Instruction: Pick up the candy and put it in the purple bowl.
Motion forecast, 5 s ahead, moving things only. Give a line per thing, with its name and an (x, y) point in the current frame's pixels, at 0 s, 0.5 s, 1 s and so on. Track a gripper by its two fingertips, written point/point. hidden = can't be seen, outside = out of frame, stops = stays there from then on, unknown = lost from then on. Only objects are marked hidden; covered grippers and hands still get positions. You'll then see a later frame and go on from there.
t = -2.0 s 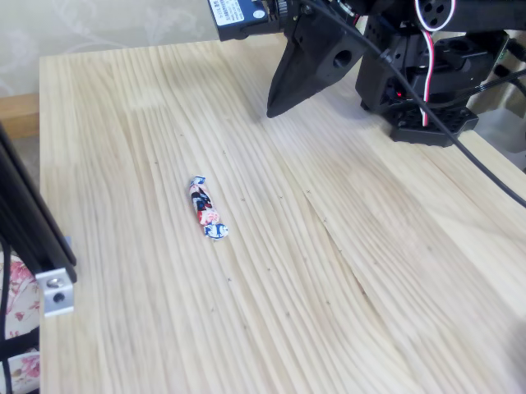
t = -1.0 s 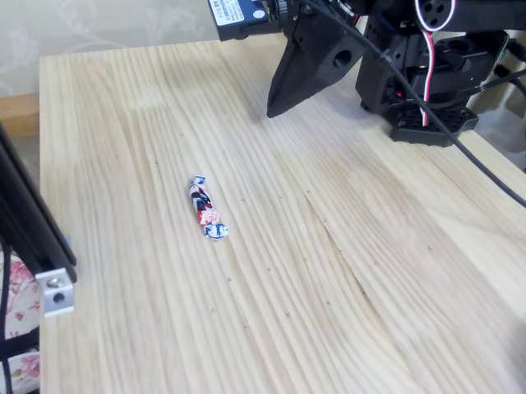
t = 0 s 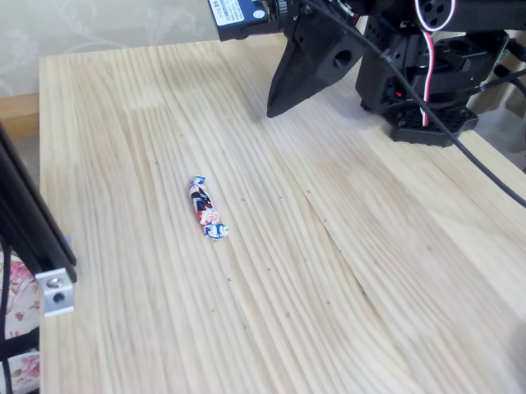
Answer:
black robot gripper: (268, 114)/(271, 116) (269, 116)/(272, 118) (270, 119)/(274, 120) (255, 111)/(258, 112) (214, 88)/(218, 90) (197, 90)/(203, 92) (195, 109)/(205, 110) (193, 128)/(206, 129) (190, 149)/(213, 149) (186, 172)/(222, 170) (181, 189)/(224, 186)

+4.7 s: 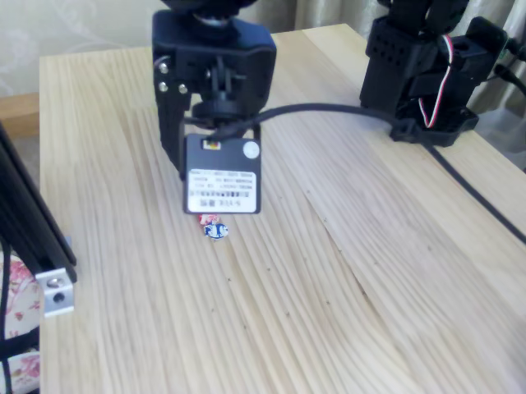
wrapped candy: (207, 208) hidden hidden hidden hidden hidden hidden hidden (495, 126) hidden hidden
black robot gripper: (184, 181)/(226, 178) (178, 195)/(223, 192) (172, 210)/(220, 205) (172, 217)/(214, 213) (180, 208)/(213, 204) (195, 181)/(223, 179) (211, 154)/(232, 154) (309, 131)/(327, 133) (486, 116)/(506, 120) outside outside

